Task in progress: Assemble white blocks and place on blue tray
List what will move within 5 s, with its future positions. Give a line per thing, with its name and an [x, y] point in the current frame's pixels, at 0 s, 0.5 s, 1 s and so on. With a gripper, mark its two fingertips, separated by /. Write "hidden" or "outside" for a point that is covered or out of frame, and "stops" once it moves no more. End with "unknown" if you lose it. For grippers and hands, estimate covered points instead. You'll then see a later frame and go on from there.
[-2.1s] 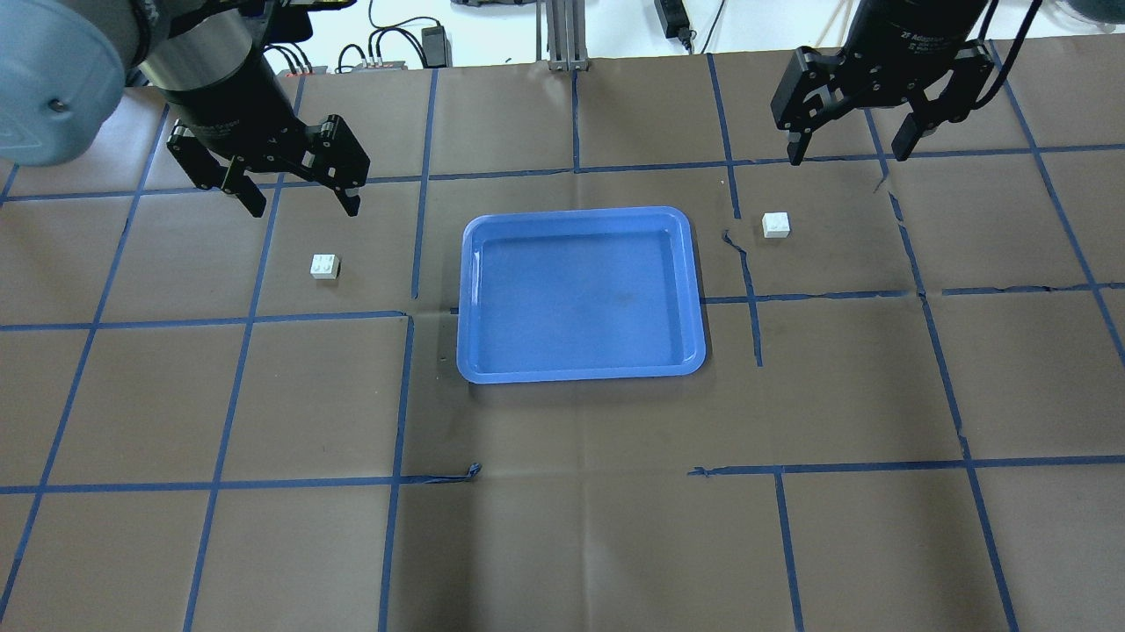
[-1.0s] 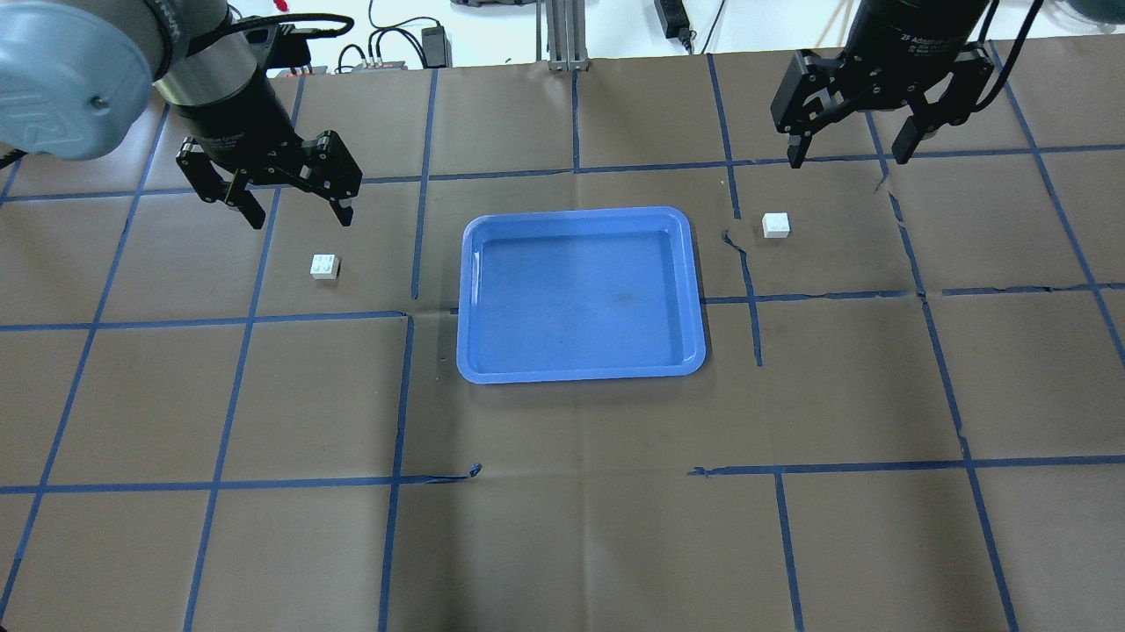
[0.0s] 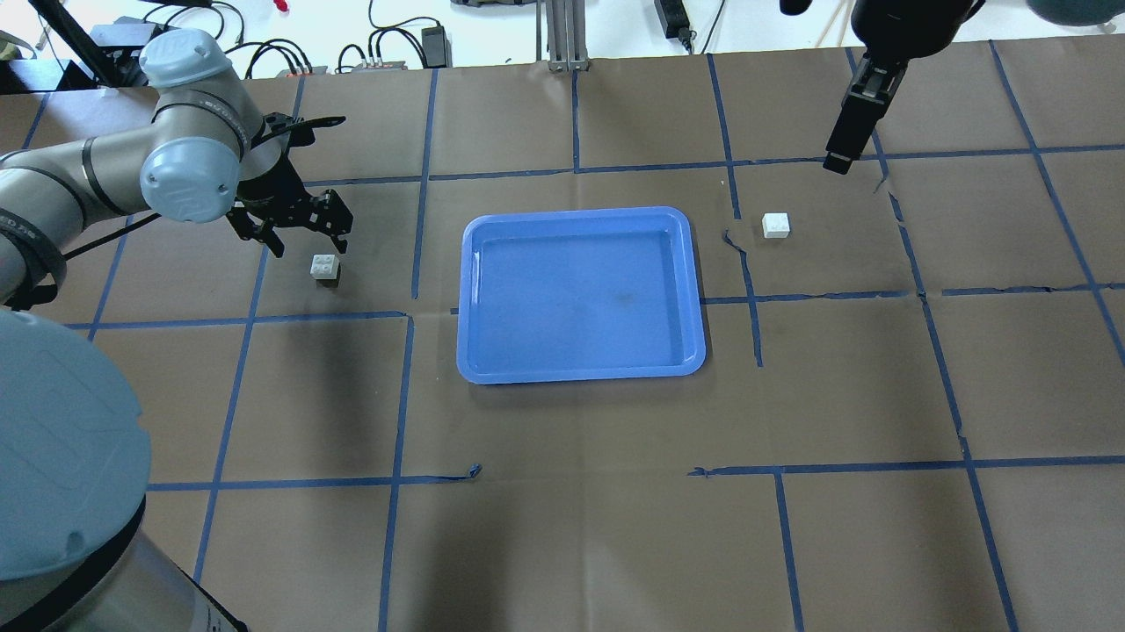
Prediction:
white block: [325, 267] [325, 267] [324, 265] [344, 249] [445, 248] [521, 269] [541, 282] [550, 291] [559, 300] stops
white block: [775, 225] [775, 225] [775, 225] [775, 225] [775, 225] [775, 225] [775, 225] [775, 225] [776, 223] [782, 199] [766, 190]
robot's left gripper: [283, 250]/[341, 245] [299, 268]/[349, 265] [311, 271]/[340, 269] [332, 254]/[353, 257] [433, 249]/[450, 261] [512, 265]/[519, 284] [543, 281]/[545, 302] [550, 291]/[552, 313] [546, 255]/[552, 306] [493, 220]/[511, 279] [369, 204]/[426, 253]
robot's right gripper: [835, 167]/[866, 106] [888, 131]/[872, 66] [863, 109]/[839, 52] [833, 138]/[815, 87] [807, 198]/[799, 149] [787, 233]/[780, 182] [783, 244]/[775, 194] [780, 244]/[773, 204] [775, 233]/[772, 214] [784, 209]/[782, 189] [760, 203]/[758, 182]

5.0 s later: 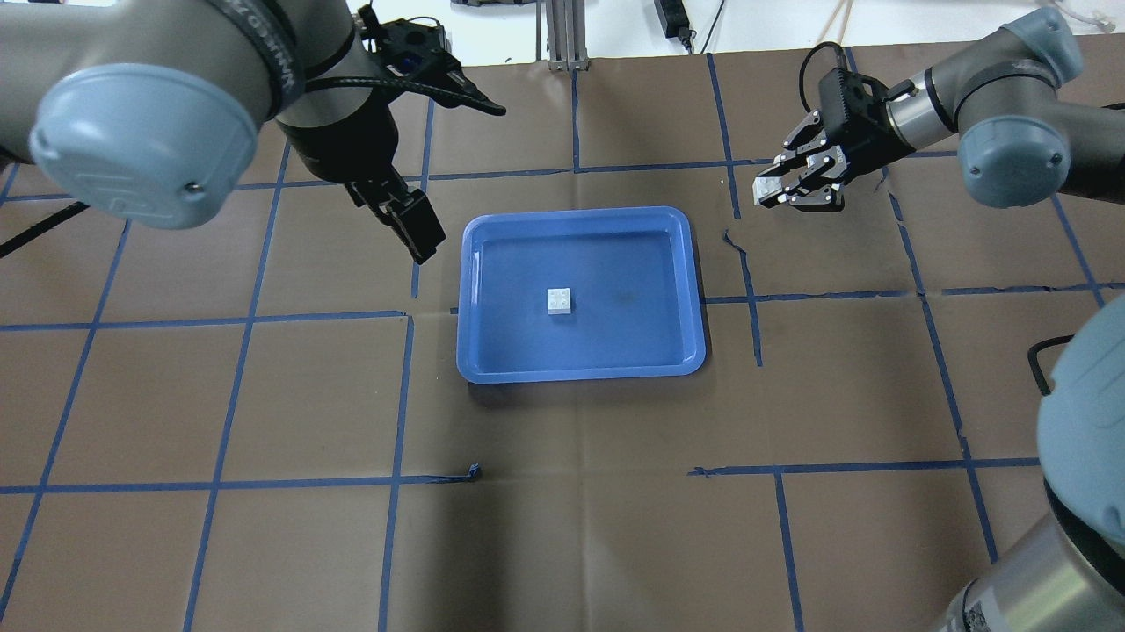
white block: [766, 190] [682, 216] [621, 251] [596, 278] [589, 290] [583, 297] stops
robot's left gripper: [369, 204]/[426, 253] [312, 211]/[404, 222] [276, 220]/[367, 213] [257, 209]/[348, 199] [260, 209]/[350, 199] [256, 206]/[347, 195] [254, 204]/[345, 193] [251, 197]/[343, 186] stops
robot's right gripper: [760, 203]/[758, 182] [674, 226]/[674, 205] [609, 267]/[611, 245] [589, 292]/[591, 271] [584, 302]/[585, 281] [578, 308]/[579, 287] stops

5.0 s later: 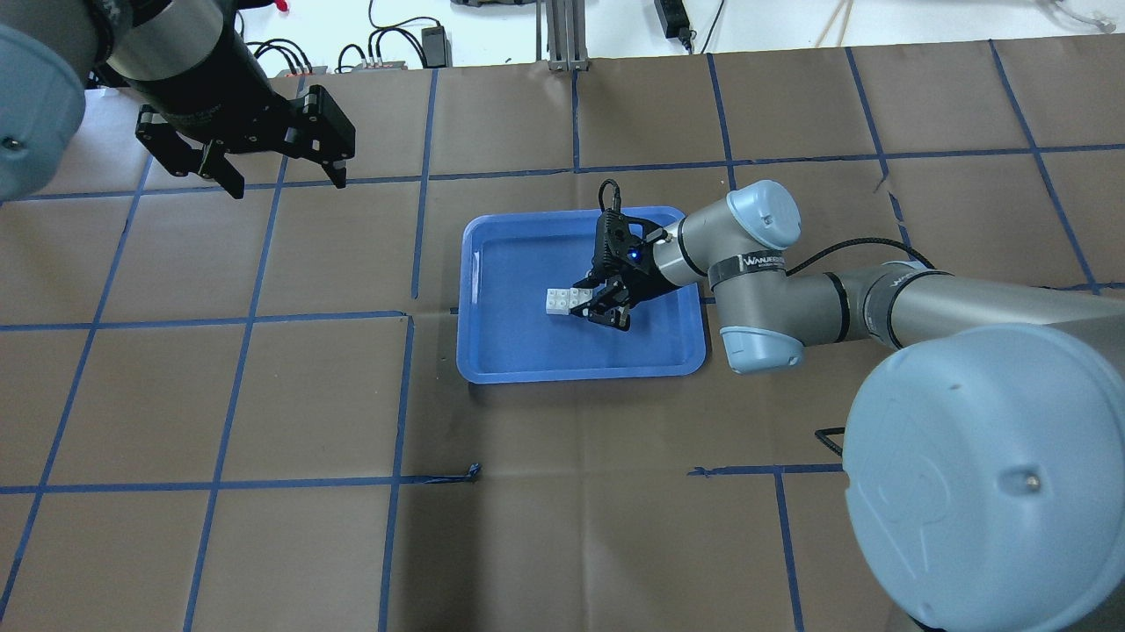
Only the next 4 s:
robot's left gripper: [246, 190]/[339, 180] [246, 194]/[339, 184] [253, 193]/[344, 184] [257, 187]/[346, 181] [265, 174]/[355, 169] [262, 151]/[355, 147] [257, 155]/[352, 151] [253, 160]/[348, 155] [252, 164]/[346, 159]
robot's right gripper: [577, 312]/[579, 291] [577, 317]/[582, 280] [577, 302]/[588, 250] [597, 260]/[617, 212] [687, 213]/[735, 182] [816, 184]/[899, 175] [796, 184]/[895, 188] stops

